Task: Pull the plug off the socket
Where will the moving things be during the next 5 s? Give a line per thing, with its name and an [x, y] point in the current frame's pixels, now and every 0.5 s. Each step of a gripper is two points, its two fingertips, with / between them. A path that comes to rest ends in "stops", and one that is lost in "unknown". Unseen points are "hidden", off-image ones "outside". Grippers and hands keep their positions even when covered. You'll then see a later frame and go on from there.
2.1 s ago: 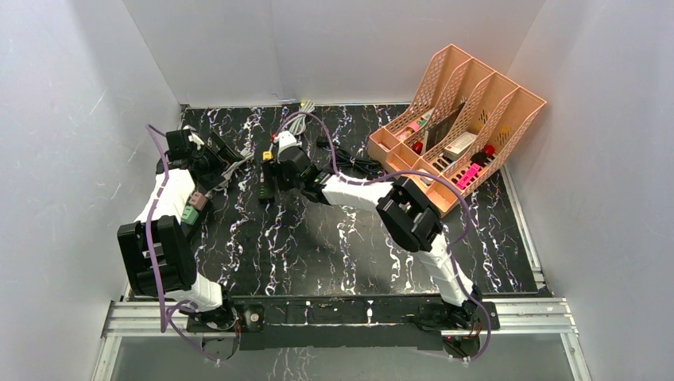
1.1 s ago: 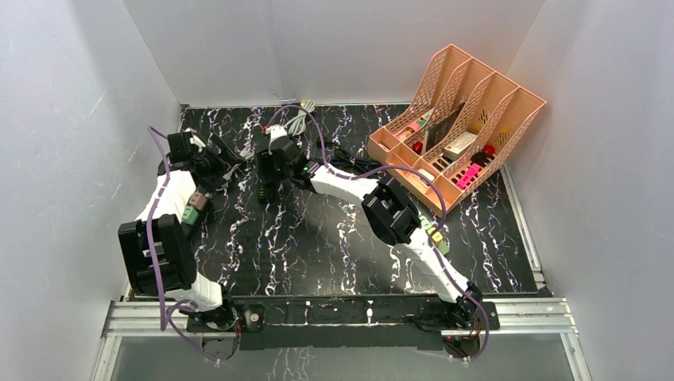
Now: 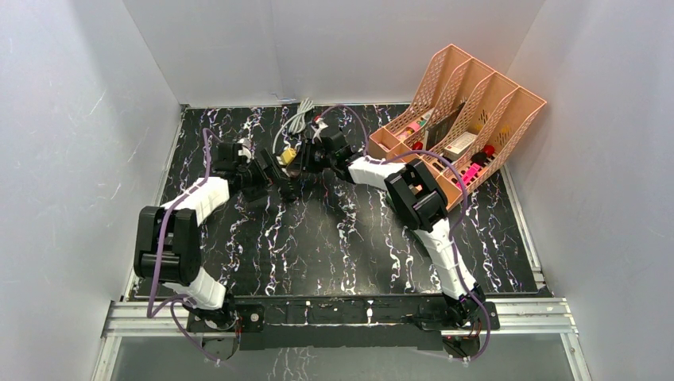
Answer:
black power strip: [282, 179] [281, 181] [277, 181] [277, 180] [278, 177] [281, 175] [281, 174] [283, 174] [288, 175] [256, 157] [231, 141]
yellow plug: [289, 156] [290, 158] [284, 158] [284, 157] [286, 155] [291, 152] [291, 150] [292, 149] [298, 148] [317, 177] [322, 209]
pink plug: [295, 167] [296, 170] [306, 162] [333, 183] [332, 215] [332, 224] stops
left gripper: [269, 193]/[282, 174] [282, 196]/[291, 186] [278, 197]/[289, 188] [277, 195]/[288, 188] [275, 192]/[287, 186] [278, 188]/[291, 184] [278, 188]/[291, 183] [280, 189]/[292, 183] [286, 191]/[297, 184] [254, 172]/[266, 166] [228, 156]/[241, 150]
right gripper: [296, 174]/[295, 161] [295, 175]/[295, 164] [306, 167]/[305, 157] [329, 179]/[330, 165] [319, 191]/[323, 168] [295, 164]/[299, 143] [292, 161]/[295, 145] [292, 159]/[295, 146] [299, 156]/[301, 144] [319, 184]/[315, 176] [327, 214]/[316, 209]

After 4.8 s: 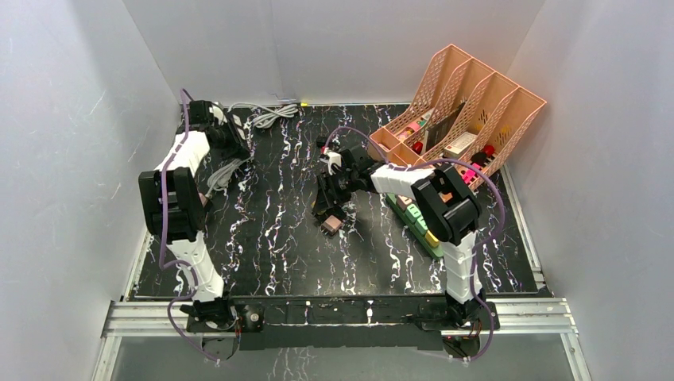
black power strip: [237, 138] [219, 146] [221, 150] [219, 152] [218, 152] [218, 153] [218, 153] [218, 153] [218, 153] [218, 153] hidden
black power strip: [196, 215] [196, 215] [196, 215] [196, 217] [199, 224] [218, 221] [250, 209] [270, 200] [280, 193] [285, 189] [291, 180]
pink plug: [197, 200] [197, 200] [197, 200] [199, 201] [205, 205] [224, 202] [254, 190] [271, 181] [278, 173] [279, 171] [274, 186]
green plug: hidden hidden [190, 215] [190, 215] [198, 218] [218, 215] [249, 204] [267, 195] [275, 188] [277, 186] [285, 177]
left gripper: [235, 154]/[247, 147] [216, 162]/[229, 155] [211, 166]/[229, 157] [203, 190]/[221, 181] [202, 201]/[217, 193] [216, 201]/[231, 195] [245, 190]/[260, 185] [263, 182]/[276, 175] [271, 178]/[282, 168] [272, 176]/[282, 166] [252, 172]/[263, 160]
right gripper: [325, 216]/[315, 211] [331, 212]/[317, 205] [335, 205]/[316, 200] [337, 212]/[322, 208] [339, 212]/[324, 208] [337, 213]/[321, 210] [326, 221]/[310, 216] [309, 220]/[298, 210] [292, 212]/[289, 195] [285, 207]/[286, 192] [285, 201]/[288, 187]

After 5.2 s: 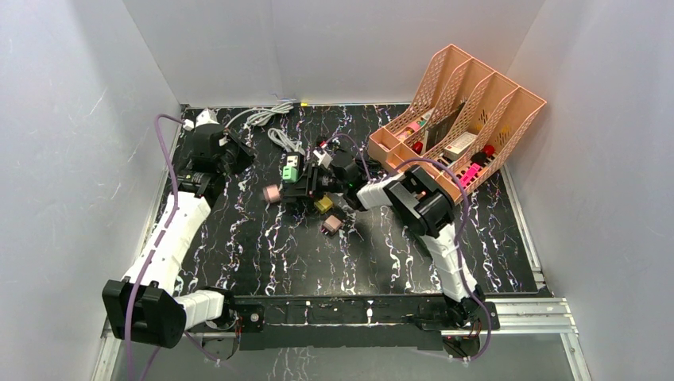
black power strip: [294, 177] [266, 169] [253, 161] [242, 169] stops
pink plug: [272, 194] [250, 194] [249, 195] [249, 200] [249, 203] [238, 205] [232, 207] [231, 207] hidden hidden hidden
green plug: [290, 173] [261, 163] [247, 157] [231, 168] stops
left gripper: [242, 170]/[254, 157] [235, 176]/[247, 162] [220, 197]/[232, 182] [218, 199]/[231, 184] [218, 205]/[230, 191] [218, 207]/[230, 194] [216, 207]/[227, 194] [213, 207]/[223, 195] stops
right gripper: [286, 198]/[290, 184] [258, 187]/[262, 174] [247, 182]/[251, 168] [257, 179]/[261, 157] [257, 201]/[252, 179] [252, 215]/[243, 194] [246, 219]/[237, 198] [239, 220]/[230, 200] [235, 220]/[229, 202] [236, 220]/[230, 207] [276, 233]/[265, 220]

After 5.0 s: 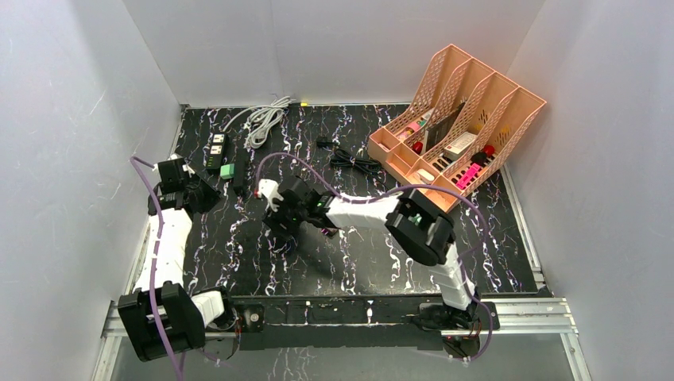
black power strip: [240, 172] [240, 172] [240, 172] [239, 171] [235, 167] [235, 166] [235, 166] [235, 166] [248, 156] [259, 153] [250, 156]
green plug: [227, 170] [227, 170] [227, 170] [226, 169] [222, 164] [222, 163] [222, 163] hidden [237, 143] [253, 134] hidden
left gripper: [210, 208]/[220, 196] [214, 209]/[224, 197] [211, 212]/[222, 200] [206, 215]/[218, 200] [210, 221]/[228, 198] [209, 208]/[227, 178] [219, 184]/[227, 161] [231, 175]/[233, 156] [238, 155]/[242, 143] [252, 146]/[257, 134] [246, 141]/[252, 129]
right gripper: [276, 233]/[265, 220] [284, 232]/[271, 218] [242, 197]/[230, 177] [240, 197]/[232, 179] [243, 192]/[239, 173] [255, 190]/[252, 166] [256, 199]/[254, 176] [264, 204]/[260, 180] [281, 196]/[280, 172] [295, 185]/[296, 160] [298, 180]/[300, 157]

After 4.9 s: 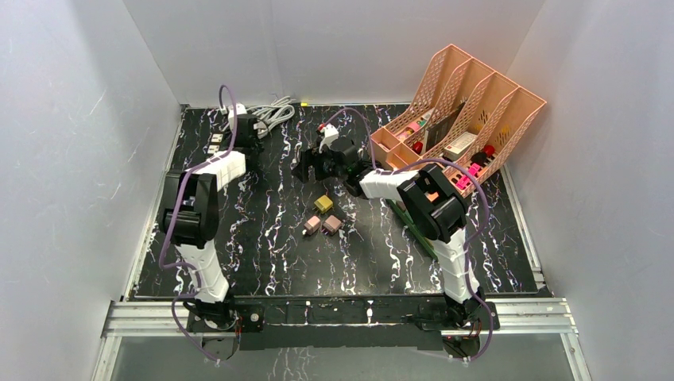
green plug: hidden hidden [286, 134] [286, 195] [283, 231] [280, 239] stops
green power strip with plugs: [417, 223] [417, 223] [417, 223] [417, 223] [417, 223] [416, 224] [414, 225] [413, 226] [407, 221] [397, 213] [388, 208]
pink plug: hidden hidden hidden hidden hidden hidden hidden [404, 201] [400, 197] [393, 190] [388, 186]
left gripper: [252, 140]/[258, 129] [225, 143]/[231, 129] [280, 149]/[288, 137] [283, 208]/[290, 199] [280, 241]/[289, 234] [270, 243]/[284, 233] [260, 238]/[279, 225] [252, 234]/[276, 218] [276, 226]/[292, 209] [314, 214]/[317, 194] [353, 208]/[348, 188]
right gripper: [298, 180]/[300, 157] [297, 182]/[300, 158] [319, 194]/[324, 171] [355, 205]/[346, 191] [369, 206]/[366, 188] [383, 202]/[378, 188] [396, 203]/[388, 195] [407, 203]/[396, 200] [404, 199]/[392, 195] [398, 191]/[385, 188] [393, 186]/[379, 182]

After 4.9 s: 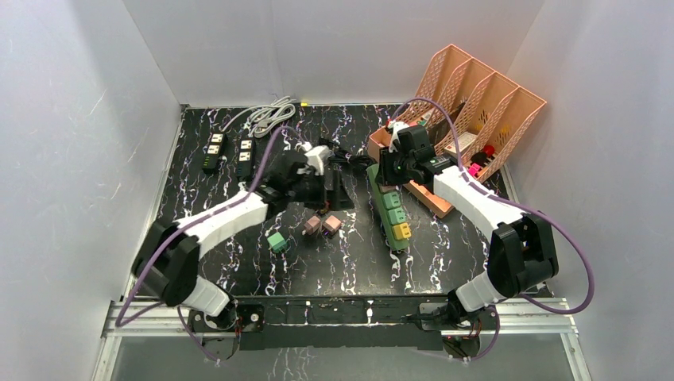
green power strip with plugs: [389, 208] [387, 208] [386, 208] [385, 208] [385, 210] [382, 198] [376, 179] [370, 180] stops
pink plug: [388, 186] [388, 185] [388, 185] [389, 184] hidden hidden [355, 241] [357, 251] stops
left gripper: [352, 207]/[345, 187] [363, 209]/[366, 192] [375, 210]/[386, 197] [379, 211]/[396, 200] [379, 211]/[397, 201] [373, 197]/[390, 186] [363, 173]/[376, 161] [361, 174]/[378, 163] stops
right gripper: [393, 186]/[379, 182] [393, 186]/[380, 182] [393, 186]/[380, 181] [397, 182]/[385, 174] [404, 172]/[394, 160] [388, 196]/[377, 185] [357, 239]/[345, 232] [377, 201]/[363, 184] [383, 201]/[379, 179] [382, 201]/[377, 184] [381, 199]/[374, 186]

